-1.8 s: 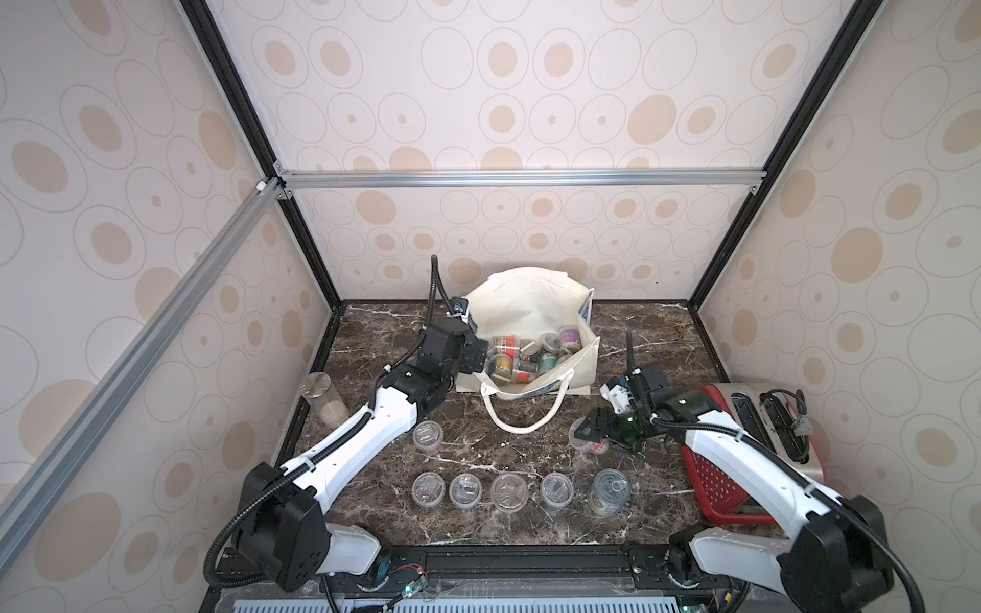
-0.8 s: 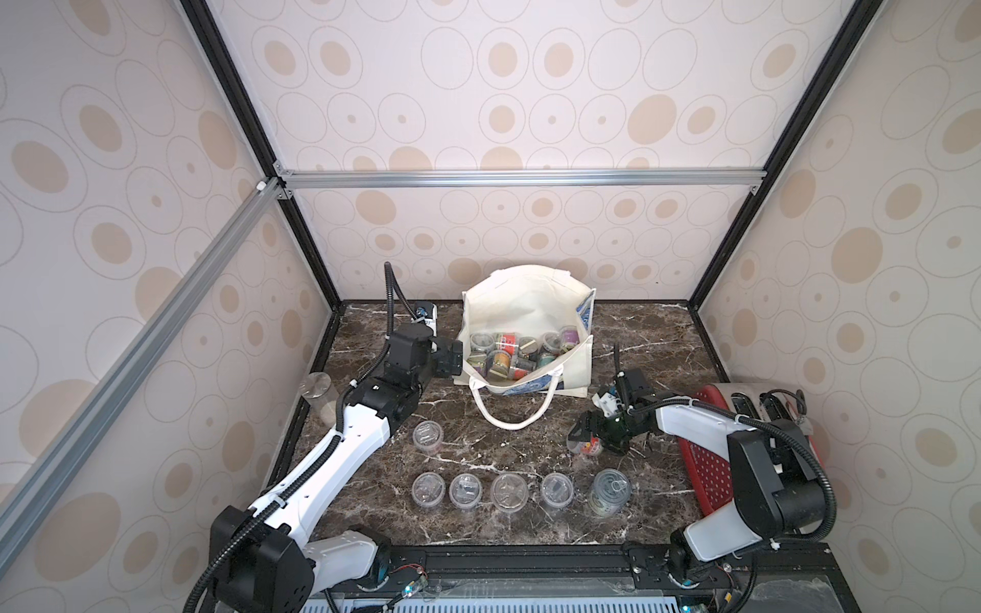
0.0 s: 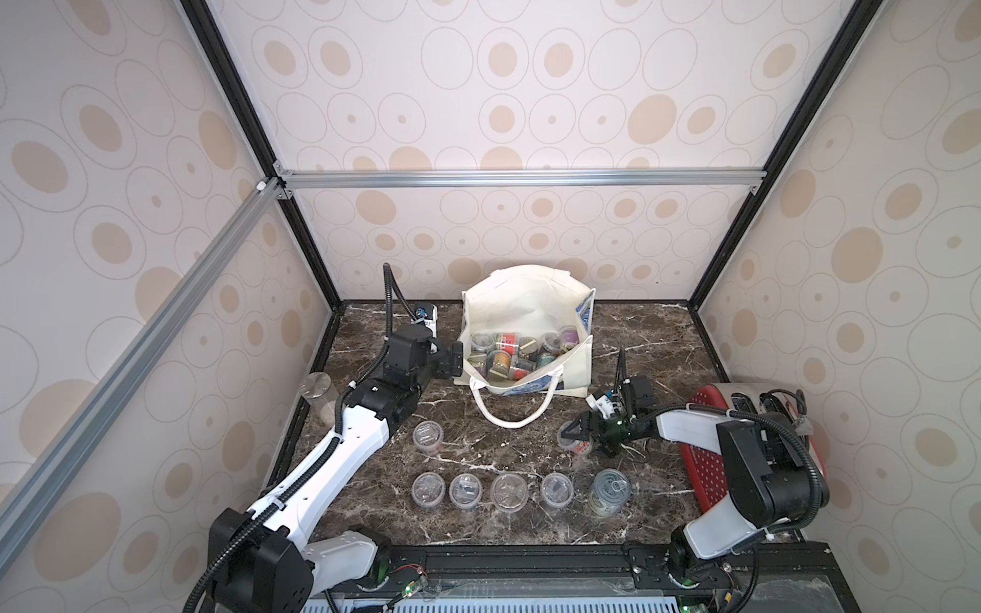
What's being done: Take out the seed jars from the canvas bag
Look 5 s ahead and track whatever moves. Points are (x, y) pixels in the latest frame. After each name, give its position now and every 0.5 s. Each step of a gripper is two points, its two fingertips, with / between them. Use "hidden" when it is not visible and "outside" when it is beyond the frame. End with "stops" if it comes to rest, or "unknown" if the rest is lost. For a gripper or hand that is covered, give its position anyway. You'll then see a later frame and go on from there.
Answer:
cream canvas tote bag: (526, 334) (526, 334) (526, 334) (526, 334) (526, 334) (527, 338) (530, 344) (532, 349) (534, 355) (537, 360) (541, 370)
left gripper: (461, 346)/(460, 371) (461, 346)/(460, 371) (462, 347)/(461, 371) (468, 348)/(465, 374) (475, 348)/(470, 376) (479, 349)/(472, 378) (479, 350)/(472, 380) (480, 351)/(472, 382) (486, 363)/(480, 384) (493, 375)/(489, 385) (492, 389)/(489, 395)
right gripper: (566, 428)/(572, 444) (572, 428)/(578, 445) (580, 429)/(584, 446) (587, 424)/(591, 443) (585, 405)/(589, 422) (575, 390)/(580, 408) (560, 379)/(566, 398) (546, 368)/(552, 388) (532, 370)/(538, 392) (519, 372)/(525, 395) (511, 376)/(517, 401)

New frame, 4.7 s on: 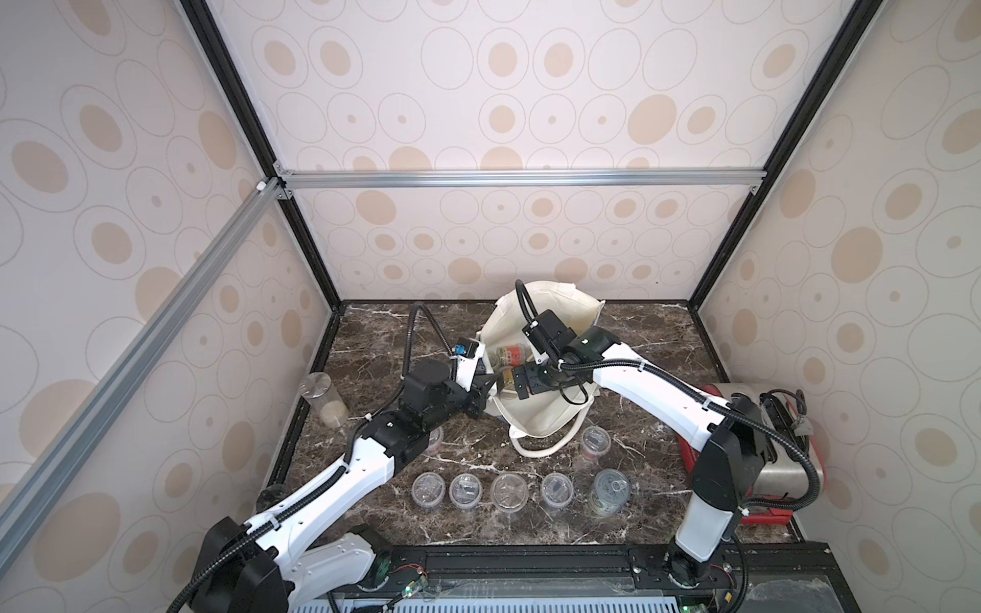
clear seed jar with yellow-orange label: (509, 380) (512, 379) (510, 379) (507, 375) (503, 371) (503, 371) (502, 371) (498, 371) (493, 371) (484, 371) (484, 371)
seed jar with red and white label: (512, 357) (513, 356) (513, 356) (508, 353) (504, 350) (502, 350) (500, 351) (496, 349) (490, 348) stops
left gripper: (495, 380)/(492, 386) (491, 395)/(487, 402) (489, 394)/(486, 400) (486, 394)/(483, 400) (483, 393)/(480, 399) stops
right gripper: (513, 372)/(520, 397) (509, 379)/(515, 403) (517, 369)/(521, 394) (514, 368)/(517, 393) (515, 368)/(518, 391) (515, 363)/(518, 386) (514, 358)/(517, 381) (510, 358)/(513, 380) (504, 359)/(510, 380) (495, 365)/(505, 386) (495, 361)/(503, 384)

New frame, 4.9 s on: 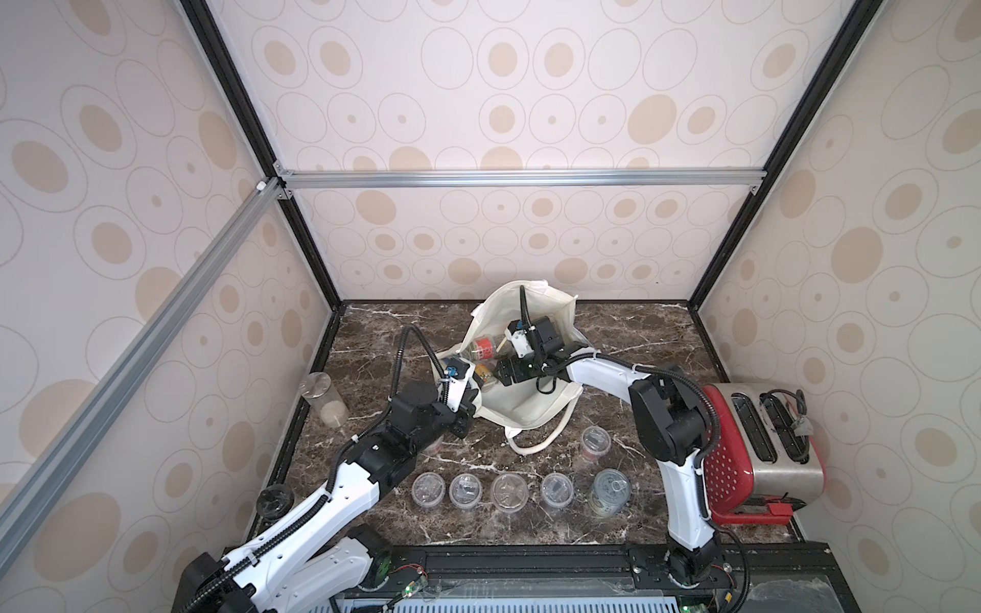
cream canvas tote bag: (521, 360) (520, 357) (513, 346) (504, 333) (502, 310) (500, 304) stops
clear seed jar with red label: hidden (504, 363) (507, 352) (517, 341) (537, 365) (514, 414) (483, 436) (463, 440) stops
clear seed jar with yellow-orange label: (484, 371) (483, 371) (485, 368) (486, 366) (486, 332) stops
seed jar with red and white label: (483, 348) (481, 349) (481, 350) (483, 347) (484, 321) stops
left gripper: (478, 391)/(475, 397) (478, 389)/(475, 395) (478, 375)/(475, 381) (475, 352)/(473, 359) (467, 310)/(466, 320) (458, 306)/(456, 326) (451, 320)/(448, 345) (447, 353)/(444, 380) (447, 373)/(444, 399) stops
right gripper: (495, 362)/(503, 385) (494, 360)/(503, 382) (501, 347)/(508, 367) (516, 333)/(521, 353) (539, 357)/(542, 375) (514, 403)/(517, 421) (484, 424)/(488, 443) (463, 427)/(470, 446) stops

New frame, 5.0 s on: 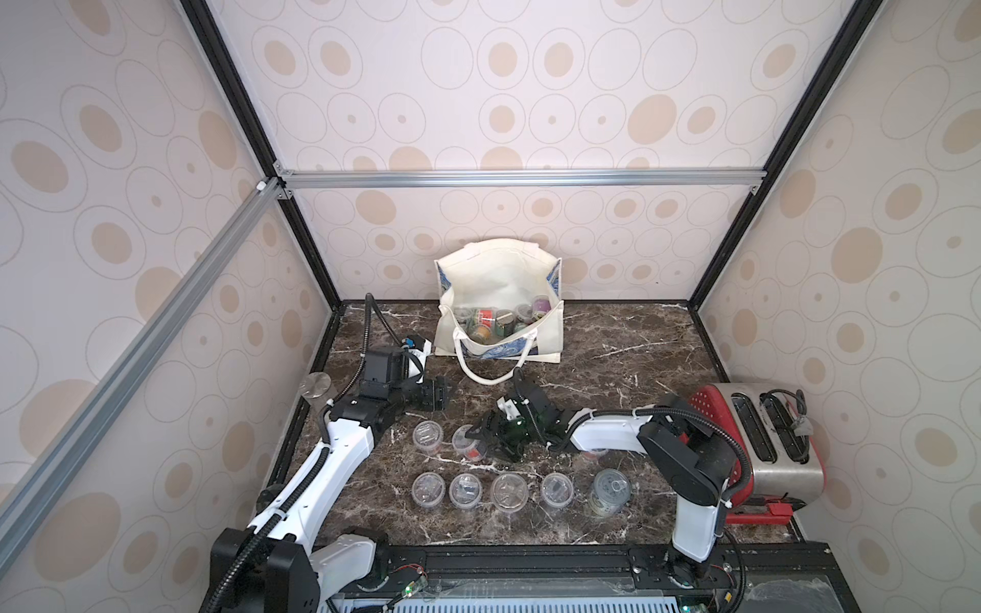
cream canvas tote bag: (500, 302) (500, 302) (500, 302) (500, 302) (500, 302) (500, 302) (500, 305) (499, 321) (497, 348) stops
clear seed jar with yellow-orange label: (483, 331) (483, 331) (483, 331) (483, 331) (483, 331) (483, 331) (482, 333) (480, 341) (477, 356) stops
left gripper: (449, 380)/(446, 406) (449, 380)/(446, 406) (449, 380)/(446, 406) (452, 374)/(449, 400) (461, 349)/(455, 377) (463, 318)/(457, 346) (456, 311)/(453, 329) (453, 348)/(452, 356) (455, 380)/(454, 386) stops
right gripper: (468, 429)/(475, 449) (468, 429)/(474, 449) (466, 429)/(474, 449) (472, 427)/(480, 446) (492, 406)/(497, 426) (506, 371)/(509, 391) (501, 332)/(505, 353) (494, 336)/(498, 357) (503, 360)/(506, 383) (478, 356)/(483, 377) (466, 349)/(469, 371)

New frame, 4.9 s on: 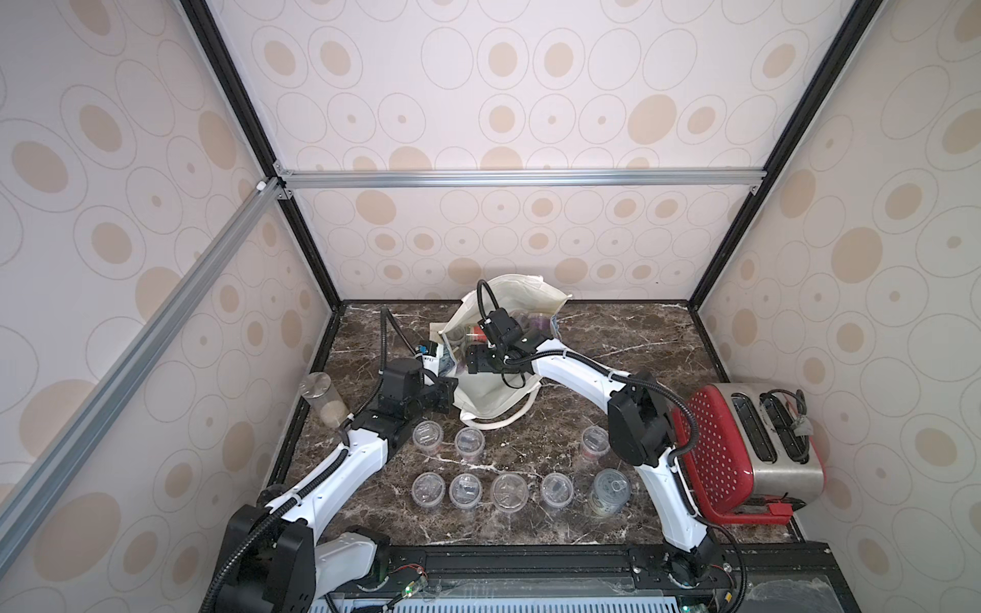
clear seed jar with yellow-orange label: (477, 356) (477, 356) (477, 356) (478, 354) (478, 352) (478, 352) (478, 351) (478, 352) (478, 355) (481, 356) (491, 337)
left gripper: (457, 382)/(455, 388) (457, 381)/(455, 387) (457, 378)/(456, 384) (459, 374)/(457, 380) (460, 372)/(459, 378) (461, 370)/(459, 376) (461, 368)/(460, 374) (462, 368)/(460, 374) (463, 368)/(461, 374) (464, 366)/(463, 372) (475, 342)/(469, 366)
right gripper: (466, 349)/(469, 371) (466, 349)/(468, 370) (468, 349)/(469, 369) (470, 348)/(472, 367) (469, 345)/(471, 365) (470, 345)/(472, 365) (471, 345)/(474, 365) (467, 347)/(470, 365) (467, 351)/(470, 370) (471, 352)/(474, 371) (478, 342)/(486, 359)

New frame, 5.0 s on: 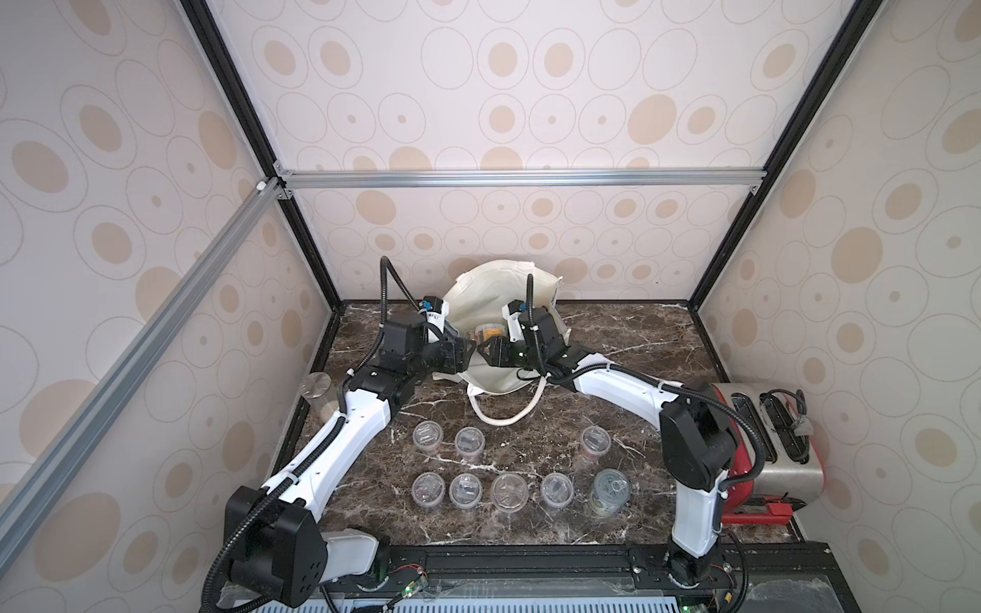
clear seed jar with yellow-orange label: (491, 337) (521, 325) (521, 366) (521, 408) (520, 440) (516, 431) (512, 425) (509, 420) stops
left gripper: (475, 342)/(469, 366) (498, 337)/(487, 360) (505, 360)/(495, 380) (511, 383)/(503, 401) (516, 401)/(508, 417) (512, 399)/(504, 417) (512, 402)/(504, 420) (512, 404)/(504, 422) (512, 406)/(505, 424) (514, 404)/(507, 422) (522, 413)/(513, 430)
right gripper: (478, 342)/(486, 359) (510, 339)/(521, 352) (513, 380)/(525, 385) (515, 422)/(529, 418) (516, 454)/(531, 443) (513, 446)/(527, 436) (509, 441)/(523, 432) (504, 436)/(519, 428) (502, 434)/(517, 426) (503, 443)/(519, 431) (521, 445)/(534, 442)

